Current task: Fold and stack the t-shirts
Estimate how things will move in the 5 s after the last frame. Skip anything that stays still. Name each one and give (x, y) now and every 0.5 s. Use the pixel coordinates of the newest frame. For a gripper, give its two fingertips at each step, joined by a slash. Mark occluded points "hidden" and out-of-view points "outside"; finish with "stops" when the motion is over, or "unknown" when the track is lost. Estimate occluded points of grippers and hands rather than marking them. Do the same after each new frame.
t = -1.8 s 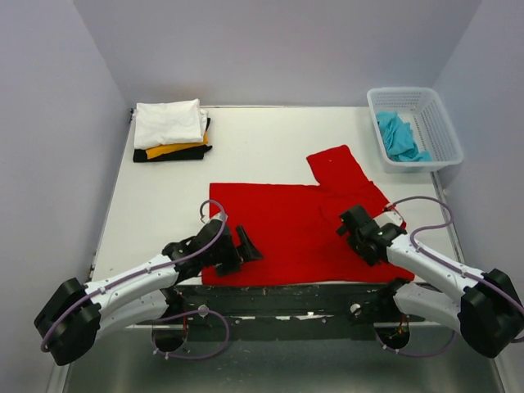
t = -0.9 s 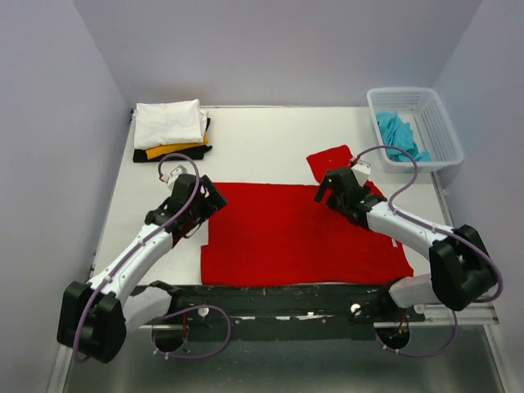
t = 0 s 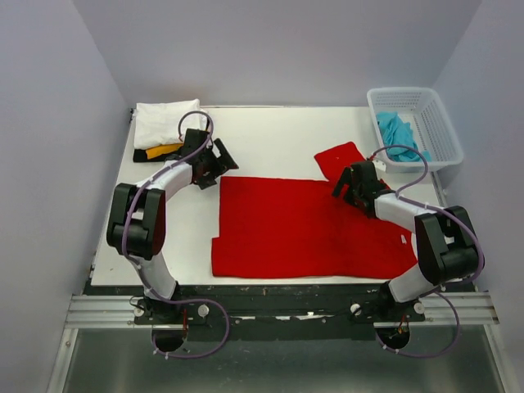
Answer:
red t-shirt: (315, 220) (315, 220) (315, 220) (315, 220) (315, 220) (315, 220) (314, 219) (312, 216) (309, 209) (308, 214) (308, 220)
robot's left gripper: (216, 181)/(236, 166) (219, 181)/(239, 167) (233, 185)/(250, 175) (233, 182)/(242, 177) (237, 180)/(237, 179) (237, 179)/(237, 179) (234, 180)/(234, 179) (234, 171)/(234, 171) (232, 165)/(232, 165) (236, 176)/(236, 176) (237, 190)/(237, 190)
robot's right gripper: (338, 192)/(361, 202) (334, 190)/(358, 198) (335, 187)/(359, 195) (335, 188)/(359, 197) (334, 175)/(359, 183) (329, 134)/(352, 142) (335, 146)/(354, 153) (343, 145)/(343, 146) (344, 145)/(344, 145) (347, 159)/(348, 159) (355, 184)/(355, 184)

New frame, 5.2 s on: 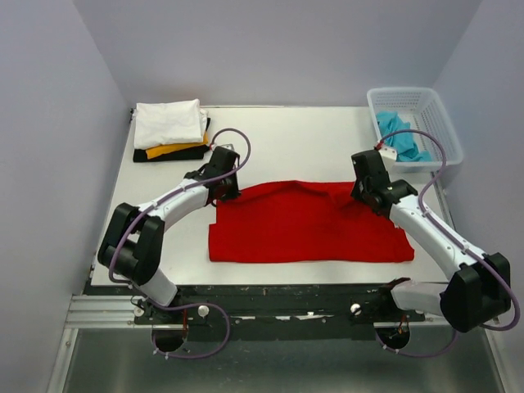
red t-shirt: (309, 223) (309, 228) (309, 230) (309, 231) (309, 231) (309, 231) (308, 228) (287, 207) (277, 192) (277, 189) (277, 188)
robot's left gripper: (235, 194)/(235, 194) (232, 207)/(232, 207) (233, 217)/(233, 217) (216, 234)/(241, 229) (214, 233)/(240, 226) (231, 230)/(257, 224) (229, 236)/(254, 227) (226, 242)/(250, 233) (264, 254)/(285, 243) (263, 267)/(291, 262) (222, 262)/(247, 255)
robot's right gripper: (360, 191)/(361, 191) (369, 205)/(369, 205) (372, 213)/(372, 214) (373, 228)/(375, 229) (361, 239)/(375, 247) (350, 218)/(375, 234) (352, 226)/(374, 244) (326, 182)/(348, 196) (283, 129)/(301, 139) (276, 127)/(295, 135) (291, 177)/(316, 184)

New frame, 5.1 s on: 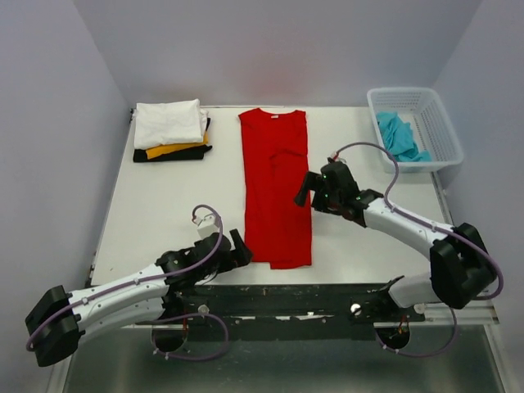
red t-shirt: (277, 188) (277, 188) (277, 190) (277, 197) (277, 197) (276, 179) (277, 172) stops
robot's left gripper: (227, 260)/(251, 254) (247, 258)/(253, 257) (249, 259)/(249, 259) (251, 275)/(251, 275) (255, 258)/(255, 258) (251, 202)/(251, 202) (250, 177)/(250, 177) (246, 175)/(248, 174) (236, 180)/(259, 171) (232, 219)/(252, 210) (248, 220)/(252, 218)
robot's right gripper: (296, 198)/(320, 205) (302, 241)/(323, 246) (304, 263)/(310, 265) (308, 279)/(308, 279) (306, 258)/(306, 258) (298, 198)/(299, 199) (303, 172)/(303, 172) (299, 169)/(299, 169) (290, 163)/(313, 171) (300, 202)/(322, 211) (302, 204)/(322, 214)

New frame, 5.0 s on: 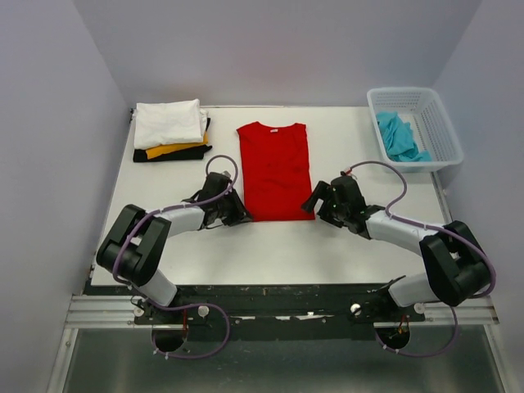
red t-shirt: (277, 172) (276, 177) (274, 198) (275, 227) (271, 208) (270, 194) (270, 188) (270, 188) (271, 191) (275, 209) (278, 224)
robot's left gripper: (249, 219)/(252, 217) (251, 217)/(251, 217) (257, 257)/(258, 257) (251, 285)/(251, 285) (245, 245)/(246, 245) (234, 190)/(234, 190) (234, 170)/(234, 170) (221, 175)/(244, 164) (243, 177)/(265, 167) (248, 217)/(270, 210) (243, 228)/(267, 221)
robot's right gripper: (302, 206)/(322, 216) (309, 216)/(310, 217) (312, 249)/(312, 249) (322, 268)/(322, 268) (317, 219)/(317, 219) (306, 167)/(307, 167) (302, 154)/(302, 154) (286, 146)/(307, 154) (275, 161)/(292, 170) (285, 198)/(301, 207) (294, 193)/(312, 201)

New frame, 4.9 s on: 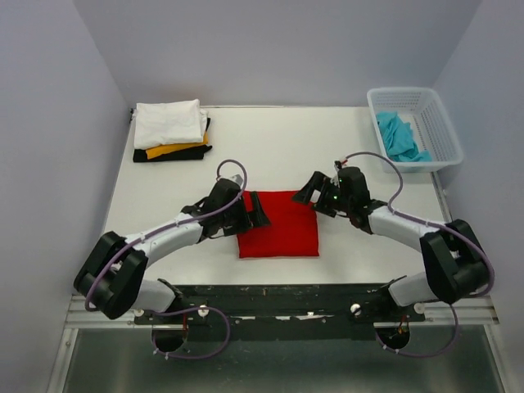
red t-shirt: (278, 224) (278, 224) (281, 221) (229, 151) (203, 115) (192, 108) (184, 106) (178, 113) (172, 111) (169, 119) (169, 119)
robot's left gripper: (246, 229)/(269, 223) (230, 225)/(252, 217) (256, 212)/(256, 212) (217, 134)/(218, 134) (184, 91)/(185, 91) (194, 83)/(195, 83) (177, 80)/(178, 80) (156, 96)/(156, 95) (148, 95)/(148, 95) (123, 101)/(148, 96) (159, 79)/(186, 77)
robot's right gripper: (292, 198)/(310, 206) (303, 199)/(322, 207) (311, 199)/(332, 208) (314, 199)/(335, 209) (316, 204)/(338, 214) (317, 205)/(340, 215) (315, 202)/(338, 212) (313, 199)/(336, 209) stops

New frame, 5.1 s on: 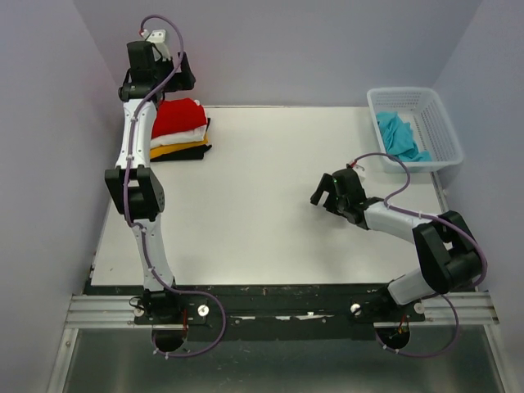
robot's left gripper: (165, 81)/(191, 79) (178, 122)/(199, 120) (178, 139)/(199, 143) (178, 116)/(200, 118) (204, 126)/(217, 123) (205, 134)/(211, 124) (171, 84)/(189, 79) (158, 116)/(166, 100) (155, 116)/(164, 98) (151, 87)/(177, 72) (179, 218)/(205, 207)
robot's right gripper: (313, 198)/(336, 208) (311, 198)/(334, 207) (311, 198)/(334, 208) (311, 198)/(334, 208) (312, 198)/(336, 208) (314, 198)/(338, 208) (315, 199)/(339, 208) (316, 198)/(340, 208) (316, 198)/(340, 207) (330, 190)/(354, 201) (347, 191)/(370, 204)

